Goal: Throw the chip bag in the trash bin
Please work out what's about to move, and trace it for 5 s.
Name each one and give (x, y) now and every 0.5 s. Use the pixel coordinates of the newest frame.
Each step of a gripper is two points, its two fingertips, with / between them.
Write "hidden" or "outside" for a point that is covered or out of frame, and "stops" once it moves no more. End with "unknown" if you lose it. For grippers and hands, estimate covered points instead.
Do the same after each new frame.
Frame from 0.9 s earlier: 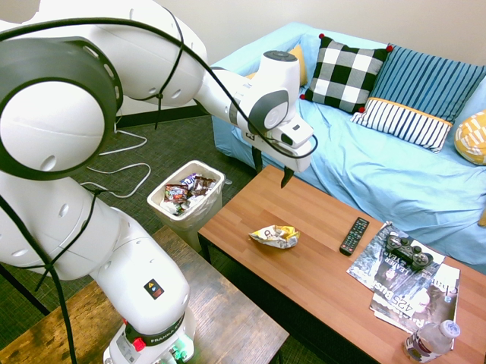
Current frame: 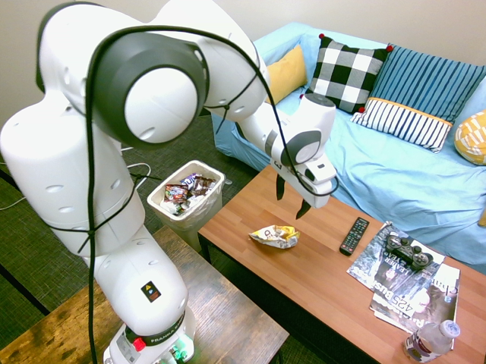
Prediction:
yellow and white chip bag: (276, 237) (276, 237) (276, 237) (276, 237) (276, 237) (277, 236) (273, 227) (247, 198) (222, 169) (199, 152) (181, 162)
gripper: (299, 215)/(282, 197) (292, 237)/(278, 219) (283, 250)/(270, 232) (283, 254)/(271, 235) (282, 251)/(272, 236) (280, 244)/(276, 237) (282, 237)/(282, 235) (273, 194)/(273, 194) (232, 154)/(232, 154) (201, 149)/(201, 149) (183, 159)/(183, 159)

